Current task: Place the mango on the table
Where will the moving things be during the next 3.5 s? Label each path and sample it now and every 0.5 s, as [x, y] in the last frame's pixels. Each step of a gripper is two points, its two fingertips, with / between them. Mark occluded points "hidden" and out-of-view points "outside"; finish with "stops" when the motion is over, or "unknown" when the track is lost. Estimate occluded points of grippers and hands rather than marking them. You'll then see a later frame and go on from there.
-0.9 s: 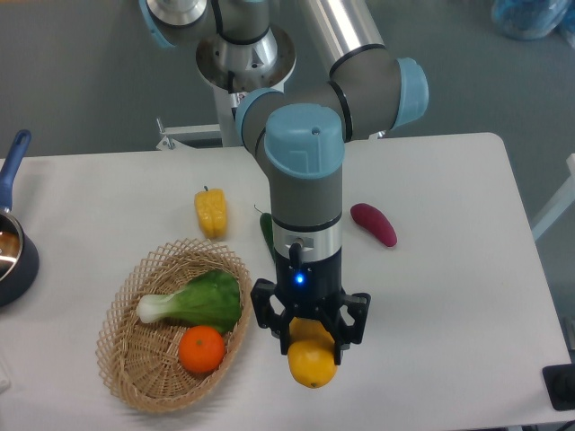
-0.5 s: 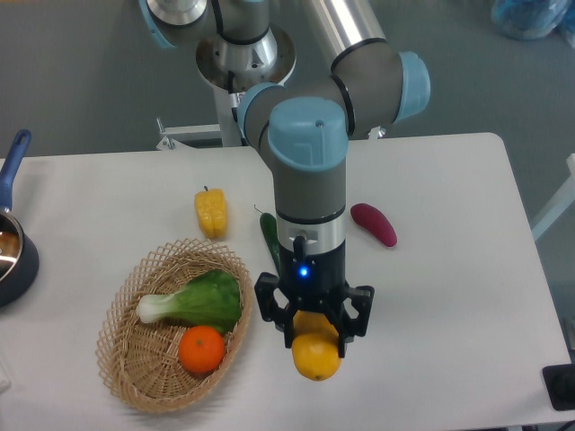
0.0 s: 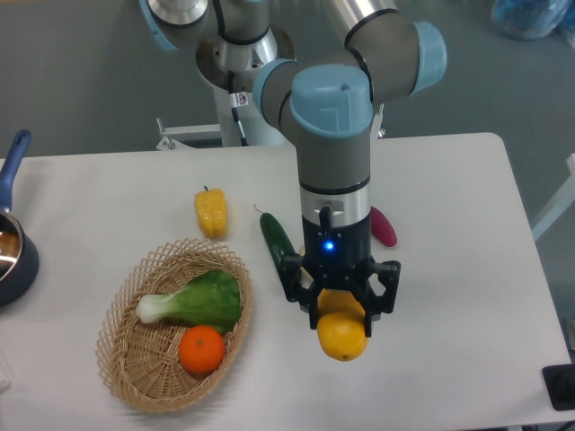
yellow mango: [340, 316] [350, 296] [374, 295] [382, 323] [380, 331] [376, 335] [373, 333] [372, 333]
gripper: [357, 330]/[333, 327] [358, 307]/[339, 299] [377, 311]/[361, 302] [390, 342]/[373, 336] [389, 351]/[371, 345] [385, 351]/[368, 344] [380, 348]/[363, 342] [389, 352]/[353, 338]

